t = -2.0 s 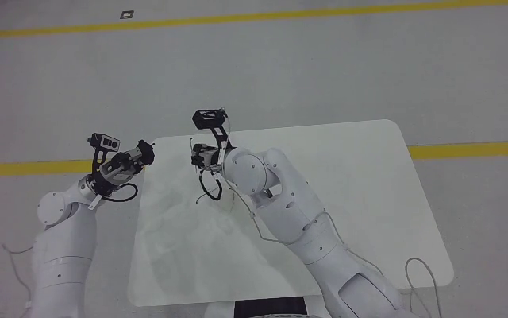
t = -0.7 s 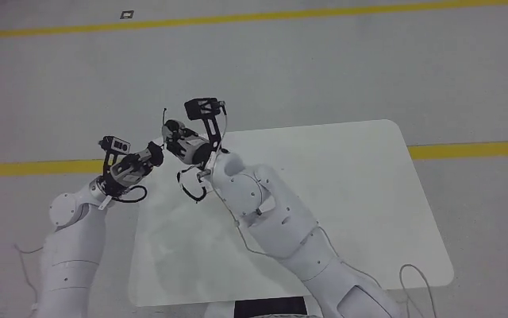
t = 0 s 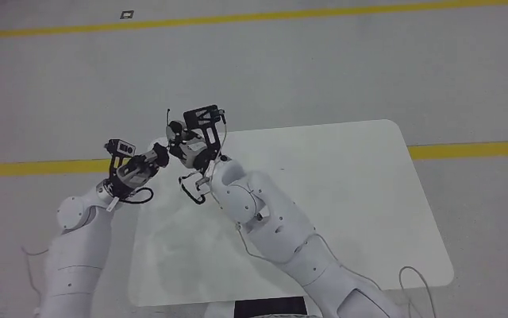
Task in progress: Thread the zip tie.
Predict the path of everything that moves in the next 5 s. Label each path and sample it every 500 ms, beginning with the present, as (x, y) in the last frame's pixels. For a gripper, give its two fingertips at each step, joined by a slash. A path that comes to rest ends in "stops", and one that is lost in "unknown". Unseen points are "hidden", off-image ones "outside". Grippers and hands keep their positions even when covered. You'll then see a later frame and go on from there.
black zip tie: (167, 129) (172, 128) (198, 132) (195, 137) (194, 133) (191, 137) stops
black zip tie: (154, 157) (160, 160) (174, 162) (185, 165) (179, 165) stops
robot's left gripper: (166, 149)/(166, 149) (173, 151)/(172, 151) (186, 154)/(186, 154) (198, 158)/(198, 158) (192, 157)/(192, 157) stops
robot's right gripper: (167, 128)/(167, 128) (172, 128)/(172, 128) (197, 133)/(198, 133) (194, 138)/(194, 137) (193, 132)/(193, 132) (192, 135)/(192, 135) (187, 138)/(187, 138) (192, 136)/(192, 136) stops

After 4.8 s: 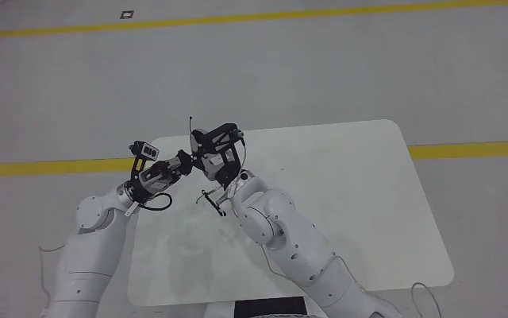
black zip tie: (190, 136) (190, 137) (191, 138) (192, 140) (193, 142) (193, 143) (192, 147) (193, 149) (193, 149) (184, 137) (177, 129)
black zip tie: (177, 165) (177, 165) (177, 165) (177, 165) (177, 165) (177, 165) (177, 165) (177, 165) (177, 165) (171, 157) (165, 151)
robot's left gripper: (190, 157)/(190, 157) (190, 157)/(190, 157) (190, 157)/(190, 157) (190, 157)/(190, 157) (190, 157)/(190, 157) (190, 157)/(190, 157) (190, 157)/(190, 157) (190, 157)/(190, 157) (190, 157)/(190, 157) (183, 149)/(183, 149) (183, 144)/(182, 144)
robot's right gripper: (190, 135)/(191, 134) (189, 135)/(190, 135) (192, 135)/(192, 135) (190, 140)/(190, 139) (193, 140)/(193, 140) (193, 140)/(194, 140) (191, 146)/(192, 146) (191, 146)/(196, 144) (183, 162)/(230, 134) (192, 165)/(234, 127) (194, 168)/(229, 125)

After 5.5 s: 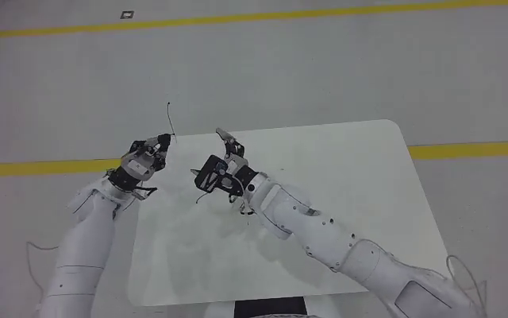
black zip tie: (171, 122) (170, 121) (173, 122) (175, 123) (175, 123) (175, 123) (175, 125) (179, 134) (186, 135) (193, 134) (194, 140)
robot's right gripper: (192, 172)/(223, 126) (187, 167)/(221, 121) (188, 162)/(223, 117) (183, 158)/(215, 116) (182, 146)/(195, 127) (179, 145)/(188, 132) (185, 138)/(185, 138) (195, 137)/(195, 136) (203, 136)/(203, 136) (211, 132)/(211, 132) (217, 131)/(218, 131)

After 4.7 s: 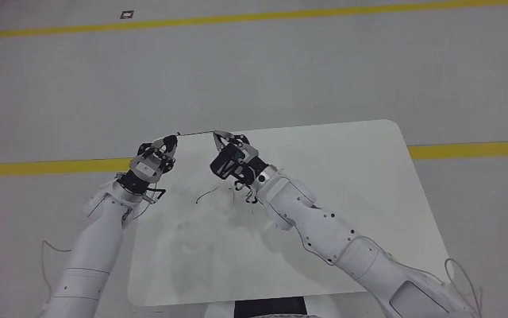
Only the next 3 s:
black zip tie: (195, 134) (194, 144) (194, 144) (195, 144) (211, 146) (219, 149) (228, 149)
black zip tie: (166, 146) (166, 146) (166, 146) (167, 145) (182, 144) (190, 145) (198, 145)
robot's left gripper: (176, 137)/(176, 137) (176, 137)/(176, 137) (176, 137)/(176, 137) (178, 137)/(177, 137) (193, 137)/(192, 136) (201, 139)/(201, 138) (210, 138)/(209, 138)
robot's right gripper: (214, 131)/(215, 131) (219, 131)/(219, 131) (231, 130)/(232, 130) (224, 146)/(259, 115) (260, 136)/(308, 109) (271, 143)/(317, 120) (283, 149)/(327, 131)

